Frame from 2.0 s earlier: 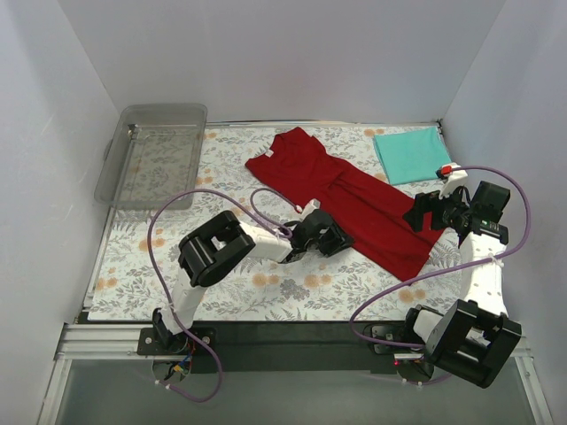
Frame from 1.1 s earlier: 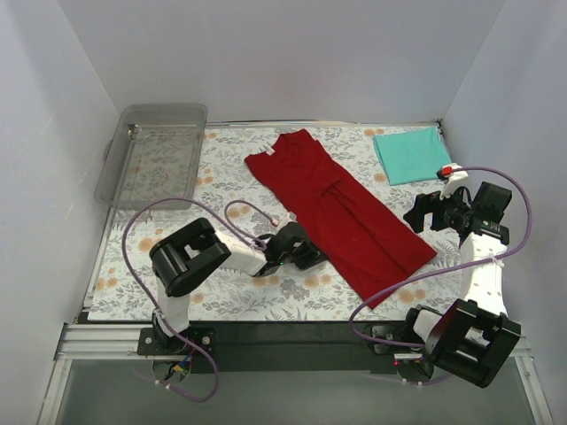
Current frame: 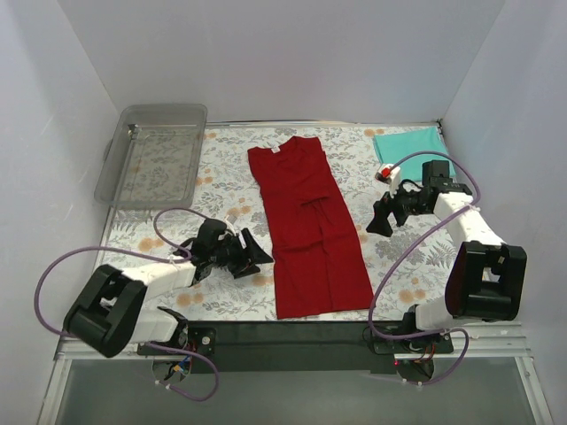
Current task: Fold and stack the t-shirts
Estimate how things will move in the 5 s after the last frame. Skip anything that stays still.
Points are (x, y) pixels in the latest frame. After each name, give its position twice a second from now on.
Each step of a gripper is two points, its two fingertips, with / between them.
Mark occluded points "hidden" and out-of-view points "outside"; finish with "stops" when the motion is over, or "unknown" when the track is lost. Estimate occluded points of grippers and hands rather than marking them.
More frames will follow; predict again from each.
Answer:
robot's left gripper: (259, 268)/(272, 259) (246, 201)/(260, 190) (248, 170)/(255, 165) (251, 159)/(252, 157) (247, 152)/(249, 150) (234, 149)/(247, 140) (248, 182)/(264, 211) (288, 275)/(289, 303) (288, 294)/(287, 316) (289, 295)/(289, 307) (290, 298)/(290, 303)
robot's right gripper: (366, 229)/(378, 211) (361, 217)/(373, 205) (363, 206)/(378, 193) (363, 208)/(378, 196) (363, 209)/(378, 196) (362, 227)/(371, 203) (350, 284)/(340, 254) (355, 296)/(347, 275) (355, 298)/(348, 280) stops

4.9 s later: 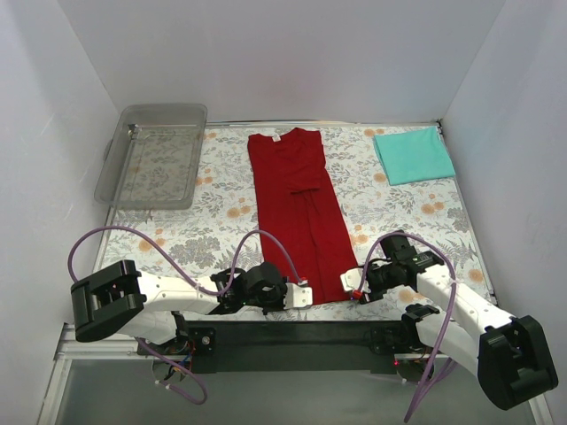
red t-shirt: (303, 220) (303, 220) (303, 220) (302, 218) (300, 213) (299, 204) (298, 196) (297, 191) (296, 186) stops
robot's left gripper: (290, 298)/(290, 303) (290, 299)/(290, 303) (290, 299)/(290, 303) (289, 299)/(289, 303) (291, 290)/(291, 294) (287, 254)/(288, 258) (281, 217)/(282, 221) (275, 196)/(277, 200) (275, 188)/(276, 191) (273, 185)/(274, 188) (273, 181)/(274, 184)
robot's right gripper: (355, 297)/(350, 281) (355, 302)/(349, 285) (351, 301)/(347, 289) (348, 290)/(347, 288) (345, 279)/(345, 277) (338, 249)/(338, 247) (330, 217)/(330, 216) (322, 190)/(322, 188) (320, 184)/(320, 183) (320, 181)/(320, 180) (319, 177)/(319, 176)

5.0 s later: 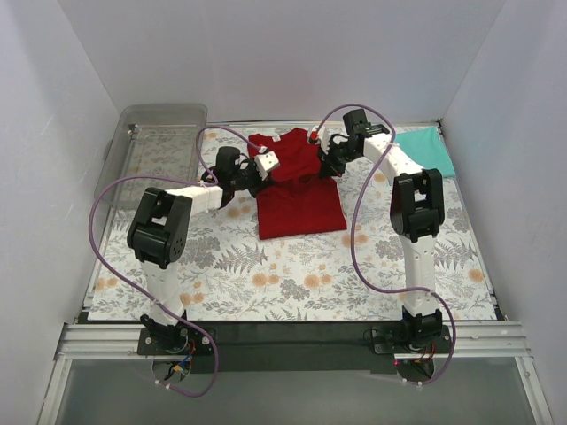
red t-shirt: (296, 184) (296, 184) (295, 184) (295, 183) (295, 183) (295, 183) (292, 203) (297, 214) stops
robot's left gripper: (273, 180)/(274, 183) (273, 181)/(275, 184) (260, 150)/(273, 162) (251, 204)/(268, 210) (250, 226)/(266, 224) (263, 233)/(271, 231) (269, 253)/(271, 252) (257, 262)/(268, 259) (249, 224)/(263, 220) (257, 212)/(266, 210) (260, 215)/(263, 214)
robot's right gripper: (319, 177)/(319, 176) (318, 176)/(321, 170) (324, 167)/(332, 158) (332, 198)/(337, 189) (336, 212)/(345, 206) (334, 219)/(341, 216) (341, 234)/(342, 234) (349, 246)/(355, 241) (343, 233)/(348, 224) stops

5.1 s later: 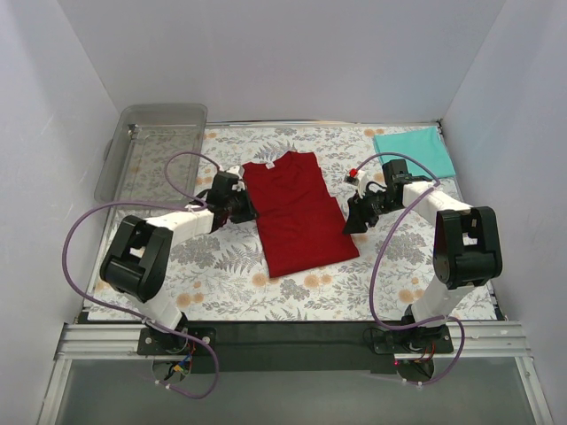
red t-shirt: (297, 214) (297, 214) (297, 214) (297, 214) (297, 214) (297, 214) (297, 219) (296, 223) (295, 221) (294, 210) (293, 202)
robot's left gripper: (256, 215)/(258, 214) (244, 216)/(258, 213) (263, 226)/(275, 251) (283, 271)/(286, 297) (280, 264)/(285, 287) (283, 263)/(287, 278) (283, 268)/(284, 272) (285, 285)/(285, 289) (274, 257)/(275, 260) (265, 225)/(266, 228) (264, 202)/(265, 205)
robot's right gripper: (343, 232)/(348, 225) (344, 230)/(350, 222) (356, 265)/(349, 242) (355, 268)/(347, 253) (353, 262)/(347, 248) (351, 258)/(346, 247) (349, 252)/(348, 251) (354, 268)/(353, 267) (340, 238)/(339, 236) (328, 210)/(328, 208) (323, 192)/(323, 191)

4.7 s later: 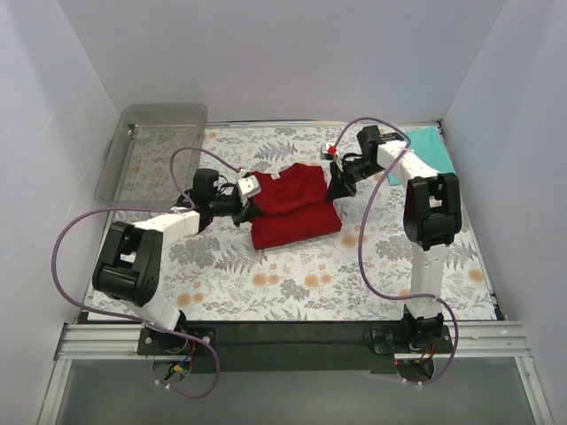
red t-shirt: (293, 206) (292, 198) (291, 191) (290, 186) (287, 184) (284, 181) stops
robot's left gripper: (263, 212)/(264, 215) (265, 190)/(266, 192) (260, 171)/(262, 174) (257, 166)/(259, 168) (254, 161)/(256, 163) (245, 151)/(256, 158) (237, 132)/(256, 140) (259, 160)/(272, 160) (248, 156)/(261, 152) (243, 154)/(258, 149) (236, 138)/(255, 136)
robot's right gripper: (325, 200)/(325, 199) (320, 182)/(320, 181) (318, 167)/(318, 167) (317, 161)/(318, 161) (314, 158)/(315, 158) (309, 153)/(317, 151) (307, 148)/(310, 147) (301, 156)/(302, 156) (314, 144)/(315, 144) (323, 144)/(324, 144) (307, 143)/(308, 144)

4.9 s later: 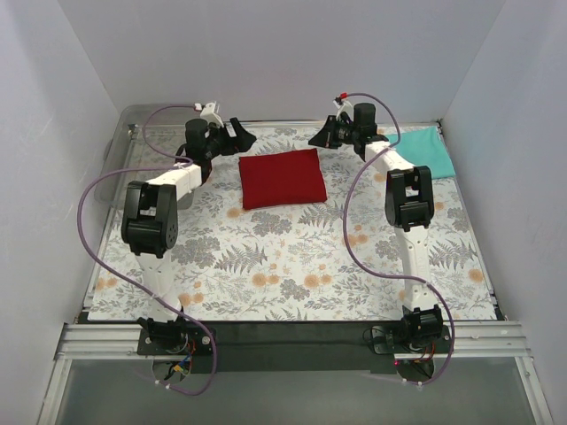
red t-shirt: (283, 180) (283, 180) (283, 180) (283, 180) (284, 181) (285, 182) (289, 184) (308, 192) stops
robot's left gripper: (236, 140)/(255, 138) (236, 152)/(255, 151) (231, 176)/(250, 176) (217, 193)/(238, 197) (211, 203)/(234, 208) (213, 205)/(234, 208) (214, 207)/(235, 210) (218, 212)/(238, 215) stops
robot's right gripper: (308, 143)/(309, 143) (311, 149)/(312, 149) (317, 144)/(323, 145) (321, 167)/(337, 165) (313, 188)/(327, 186) (309, 187)/(313, 187) (321, 191)/(322, 191) (342, 208)/(350, 206) (344, 192)/(360, 192) (325, 190)/(345, 190) (329, 191)/(338, 190)

